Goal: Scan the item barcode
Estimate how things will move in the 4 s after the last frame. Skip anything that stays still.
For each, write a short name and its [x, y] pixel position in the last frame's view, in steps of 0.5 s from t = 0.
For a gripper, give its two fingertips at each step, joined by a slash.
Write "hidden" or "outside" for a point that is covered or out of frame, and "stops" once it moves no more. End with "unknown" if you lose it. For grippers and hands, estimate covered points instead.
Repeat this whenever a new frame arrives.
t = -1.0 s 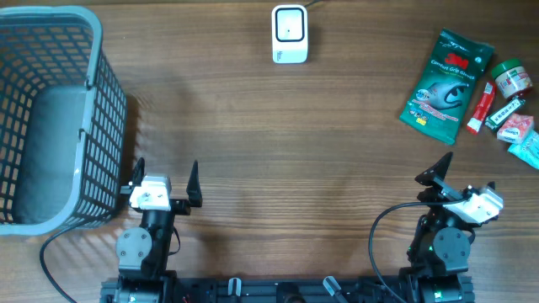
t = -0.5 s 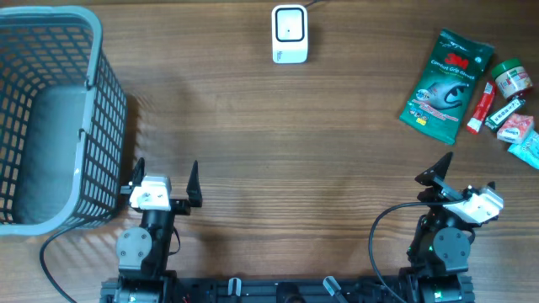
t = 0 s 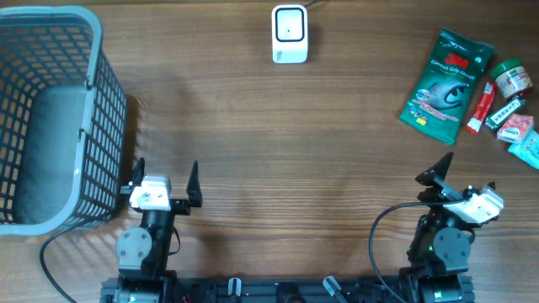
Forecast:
robot's right gripper: [450, 154]/[491, 181] [450, 154]/[491, 181] [450, 154]/[491, 181] [450, 154]/[491, 181] [433, 145]/[480, 163] [373, 161]/[421, 149] [383, 156]/[431, 151] stops

